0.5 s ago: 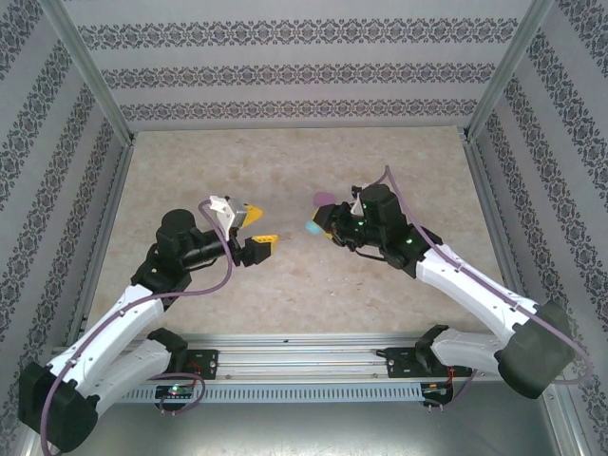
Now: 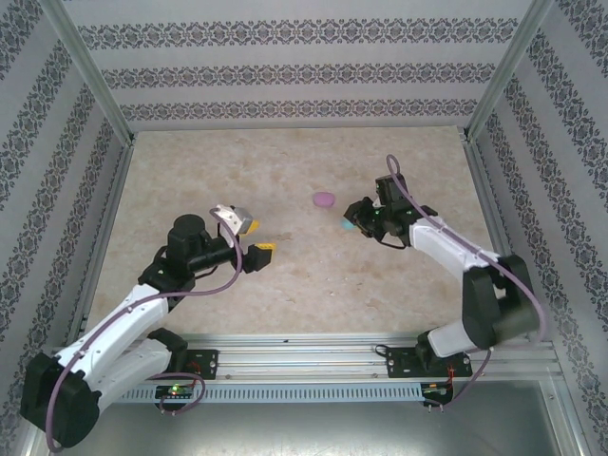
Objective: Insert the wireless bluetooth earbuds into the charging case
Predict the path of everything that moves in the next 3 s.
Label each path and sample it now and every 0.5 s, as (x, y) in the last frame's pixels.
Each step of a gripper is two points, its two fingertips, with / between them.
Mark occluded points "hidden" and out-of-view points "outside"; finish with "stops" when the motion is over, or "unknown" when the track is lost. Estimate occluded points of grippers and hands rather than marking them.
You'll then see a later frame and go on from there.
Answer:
light blue charging case: (350, 223) (350, 207) (351, 199) (357, 197) stops
robot's left gripper: (259, 225)/(275, 245) (271, 231)/(284, 250) (272, 231)/(285, 249) (264, 221)/(280, 242) (202, 193)/(233, 205) (180, 217)/(213, 220) (184, 223)/(216, 224)
robot's right gripper: (347, 216)/(353, 222) (348, 196)/(353, 202) (346, 193)/(356, 202) (362, 188)/(377, 197) (391, 184)/(424, 193) (397, 223)/(431, 224) (395, 216)/(428, 216)

